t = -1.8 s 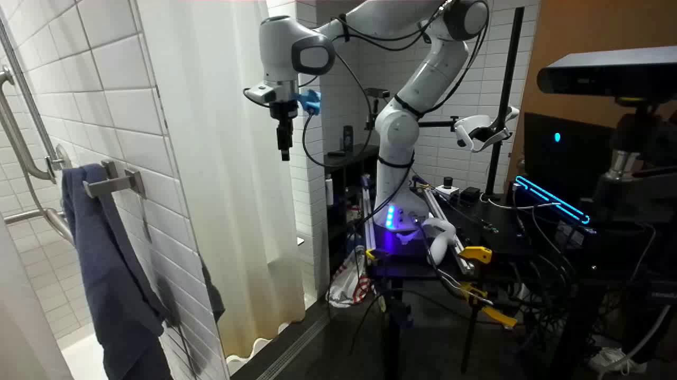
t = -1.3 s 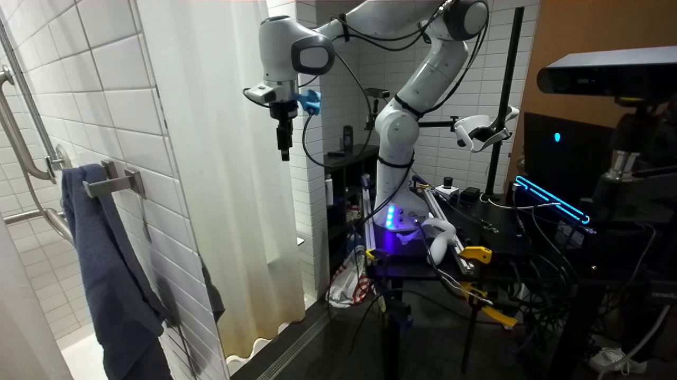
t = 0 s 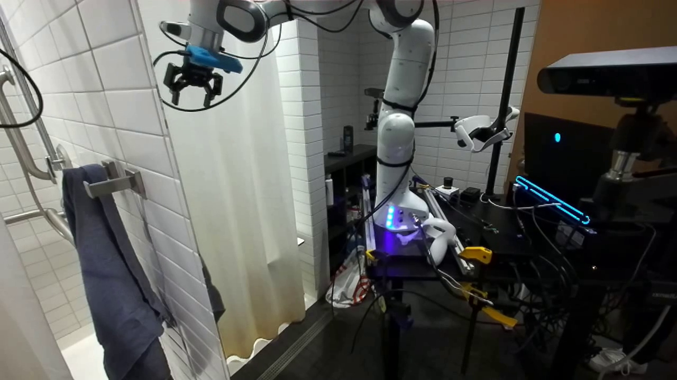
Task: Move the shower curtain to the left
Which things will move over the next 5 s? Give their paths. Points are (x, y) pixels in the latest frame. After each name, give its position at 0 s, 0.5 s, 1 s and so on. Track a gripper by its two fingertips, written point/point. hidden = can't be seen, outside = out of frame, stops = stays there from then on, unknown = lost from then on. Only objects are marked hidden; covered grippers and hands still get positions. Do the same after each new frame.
black robot gripper: (175, 105)/(206, 107) (172, 103)/(204, 105) (168, 99)/(202, 102) (156, 96)/(190, 99) (144, 93)/(177, 96) (135, 92)/(169, 96) (129, 93)/(163, 97) (124, 92)/(159, 97) (120, 91)/(155, 96) (118, 92)/(153, 98) (117, 93)/(149, 98)

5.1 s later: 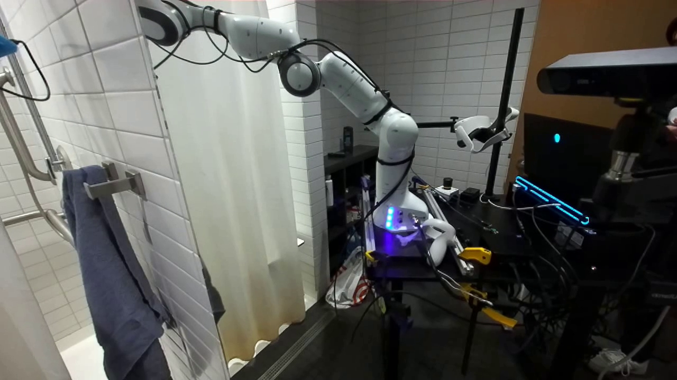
white shower curtain: (214, 175) (214, 175) (214, 175) (218, 175) (224, 175) (234, 174) (239, 175) (244, 175) stops
black robot gripper: (116, 93)/(148, 98) (118, 93)/(149, 97) (123, 93)/(150, 95) (150, 91)/(158, 90) (166, 96)/(170, 96) (178, 96)/(181, 94) (188, 96)/(191, 94) (197, 97)/(201, 94) (205, 97)/(209, 94) stops

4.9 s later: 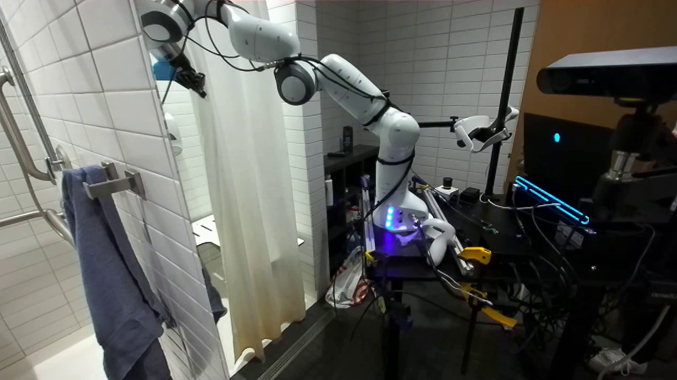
white shower curtain: (248, 175) (248, 175) (248, 175) (249, 175) (250, 175) (253, 176) (252, 175) (251, 174) (256, 175) (261, 176) (268, 175)
black robot gripper: (202, 97)/(206, 94) (203, 97)/(207, 94) (203, 97)/(207, 94) (206, 97)/(210, 94) (208, 97)/(212, 94) (214, 96)/(217, 93) (217, 97)/(221, 94) (222, 98)/(226, 95) (234, 98)/(237, 95) (246, 97)/(249, 94) (254, 97)/(257, 93)

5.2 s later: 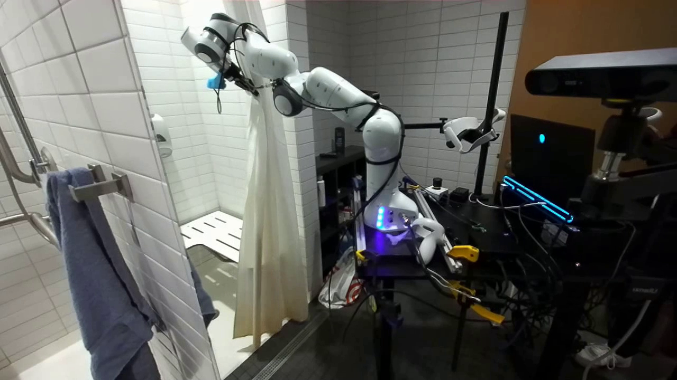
white shower curtain: (271, 174) (281, 168) (281, 169) (280, 169) (279, 170) (286, 168) (292, 166) stops
black robot gripper: (256, 96)/(259, 93) (255, 95)/(258, 92) (256, 95)/(259, 92) (258, 95)/(261, 92) (259, 95)/(262, 92) (268, 95)/(271, 92) (277, 96)/(281, 93) (284, 98)/(287, 95) (285, 103)/(289, 99) (283, 109)/(288, 105) (270, 117)/(277, 113)

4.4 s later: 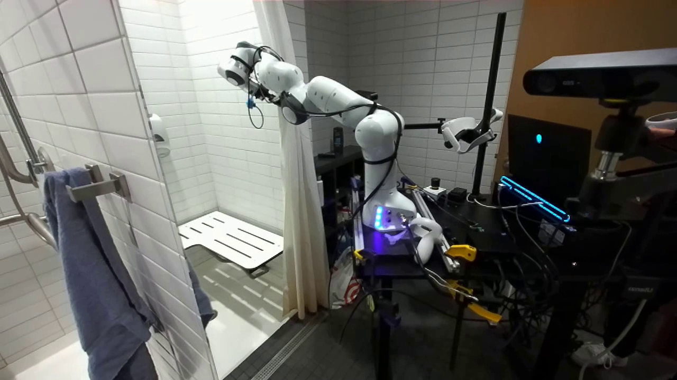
white shower curtain: (298, 165) (294, 165) (290, 165) (288, 165) stops
black robot gripper: (286, 108)/(290, 103) (273, 116)/(279, 112) (260, 123)/(269, 120) (248, 118)/(261, 115) (237, 105)/(254, 101) (226, 92)/(247, 89) (216, 81)/(239, 80) (212, 77)/(237, 77) (207, 79)/(232, 79) (199, 80)/(222, 81) (195, 82)/(216, 83)

